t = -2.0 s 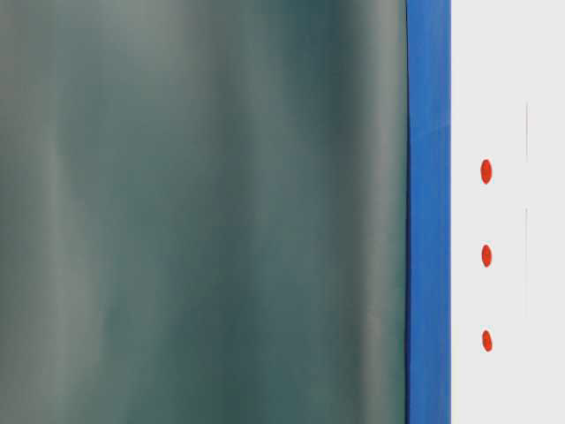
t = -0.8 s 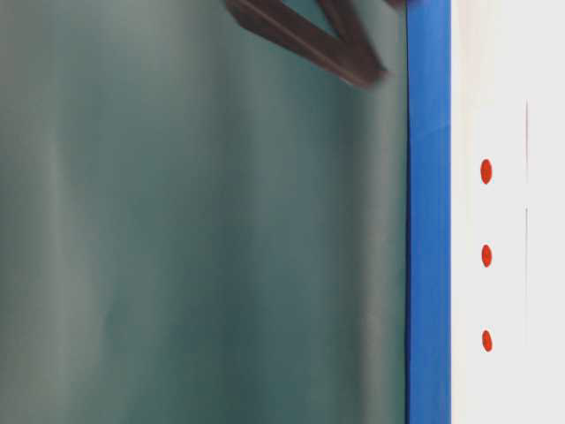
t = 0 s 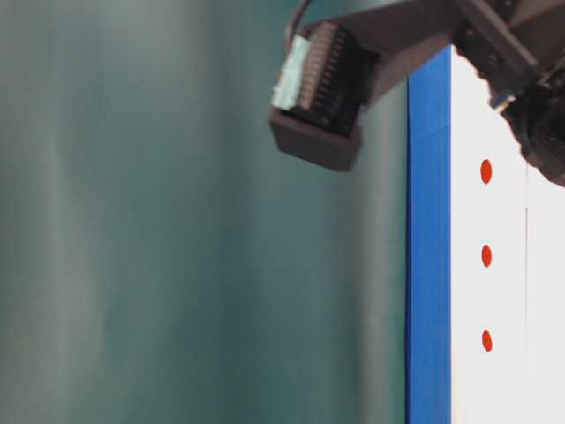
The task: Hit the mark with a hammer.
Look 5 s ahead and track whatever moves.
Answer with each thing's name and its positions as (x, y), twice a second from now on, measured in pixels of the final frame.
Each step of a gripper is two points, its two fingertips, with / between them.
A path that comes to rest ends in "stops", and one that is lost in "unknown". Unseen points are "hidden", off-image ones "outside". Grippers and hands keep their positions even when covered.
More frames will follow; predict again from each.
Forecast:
wooden mallet: hidden hidden (561, 159) (477, 300) (375, 324) (324, 315) (262, 310) (205, 305) stops
right gripper: (563, 300)/(563, 287) (563, 297)/(563, 287) (563, 296)/(563, 287) (498, 285)/(480, 284) (396, 289)/(380, 289) (345, 279)/(328, 278) (282, 276)/(250, 276) (230, 286)/(191, 286) (229, 287)/(191, 287) stops

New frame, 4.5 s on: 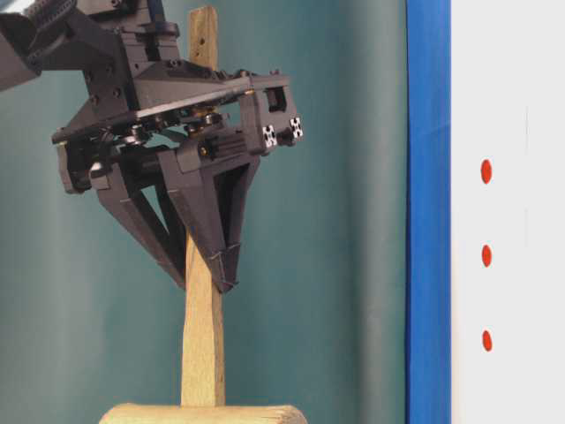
wooden mallet: (204, 305) (203, 305) (201, 306) (212, 305) (222, 305) (227, 304) (226, 302) (226, 299) (232, 300) (234, 300) (243, 300)
right gripper: (229, 288)/(189, 288) (227, 289)/(188, 290) (226, 291)/(186, 291) (239, 286)/(196, 289) (252, 281)/(206, 286) (257, 272)/(211, 278) (257, 261)/(213, 266) (276, 253)/(222, 252) (282, 258)/(261, 260) (283, 257)/(262, 259) (288, 254)/(269, 256)
left gripper: outside outside (174, 414)/(224, 397) (185, 412)/(229, 399) (197, 409)/(233, 401) (205, 410)/(226, 403) (211, 412)/(211, 406) (215, 415)/(200, 410) (212, 416)/(198, 406) (211, 417)/(198, 404) (215, 422)/(202, 397)

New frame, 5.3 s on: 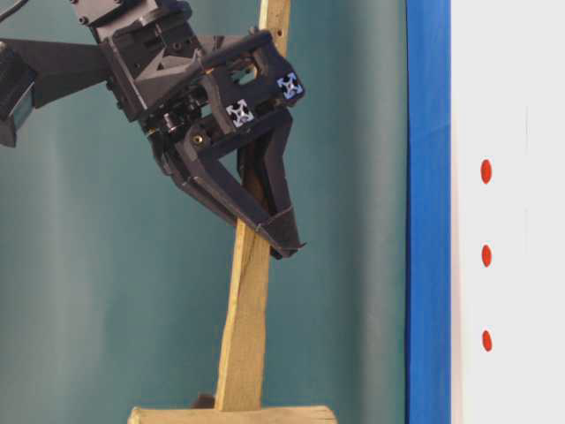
wooden mallet: (248, 300) (262, 294) (277, 288) (334, 282) (397, 276) (365, 277) (286, 237) (367, 197) (331, 188) (320, 170) (360, 143)
right gripper: (292, 252)/(274, 254) (306, 214)/(289, 218) (320, 177)/(304, 182) (378, 172)/(362, 177) (441, 171)/(426, 175) (406, 174)/(392, 177) (332, 133)/(318, 137) (425, 92)/(411, 97) (385, 84)/(371, 88) (372, 64)/(358, 67) (417, 34)/(403, 36)

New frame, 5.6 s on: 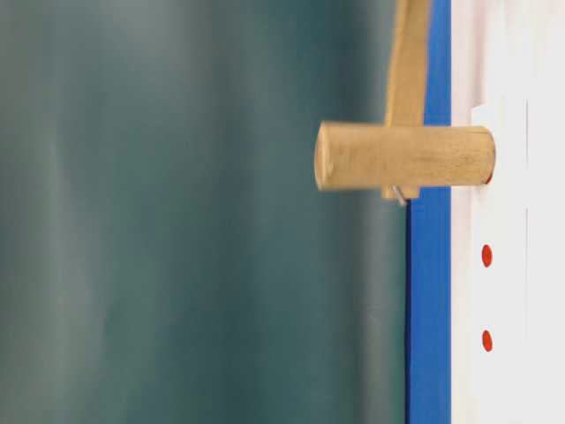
wooden mallet: (406, 112) (275, 145) (277, 216) (275, 282) (274, 284) (275, 287) (277, 287) (285, 285) (294, 283) (304, 281) (291, 292)
right gripper: (468, 0)/(454, 0) (326, 30)/(312, 33) (324, 112)/(310, 115) (321, 187)/(307, 191) (320, 190)/(305, 193) (322, 191)/(308, 195) (323, 191)/(309, 194) (317, 196)/(300, 199) (309, 203)/(289, 205) (301, 210)/(278, 211) (298, 212)/(270, 216)
left gripper: outside outside outside outside outside (281, 354)/(260, 362) (284, 334)/(266, 344) (288, 330)/(276, 341) (291, 331)/(286, 342) (294, 332)/(296, 343) (265, 347)/(302, 362)

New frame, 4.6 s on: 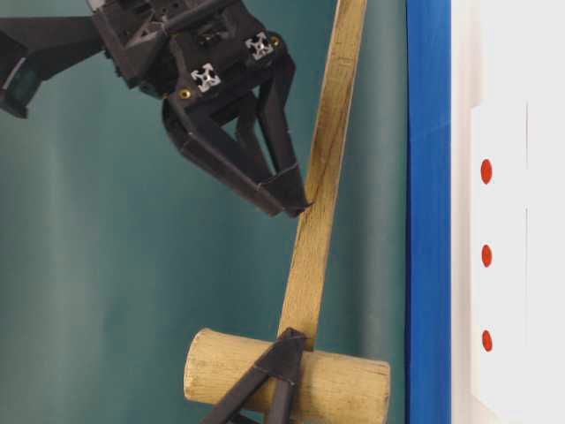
wooden mallet: (305, 281) (288, 295) (283, 303) (284, 306) (291, 307) (312, 340) (334, 338) (329, 328) (346, 315) (459, 320) (561, 418)
right gripper: (299, 211)/(275, 212) (298, 212)/(268, 217) (323, 212)/(293, 220) (337, 214)/(313, 222) (341, 211)/(319, 220) (338, 215)/(316, 223) (344, 204)/(325, 212) (342, 191)/(324, 199) (373, 188)/(353, 198) (483, 184)/(458, 192) (563, 185)/(563, 190)
left gripper: (295, 332)/(298, 343) (257, 351)/(303, 366) (244, 361)/(308, 379) (245, 364)/(310, 382) (255, 360)/(317, 380) (281, 365)/(353, 398) outside outside outside outside outside

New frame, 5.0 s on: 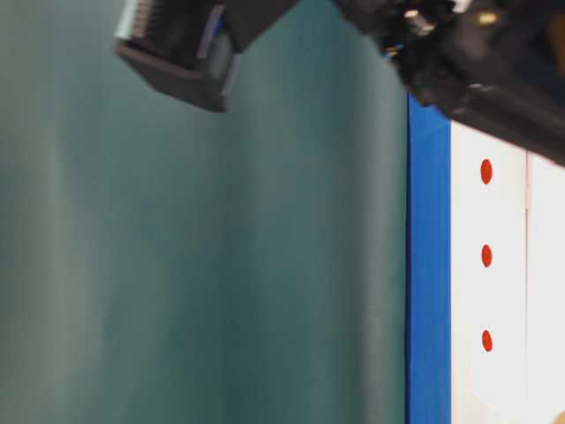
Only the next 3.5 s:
right gripper: (563, 185)/(563, 190) (563, 207)/(563, 207) (563, 195)/(563, 195) (563, 181)/(563, 181) (563, 169)/(534, 193) (453, 168)/(415, 201) (325, 156)/(302, 174) (236, 67)/(224, 74)

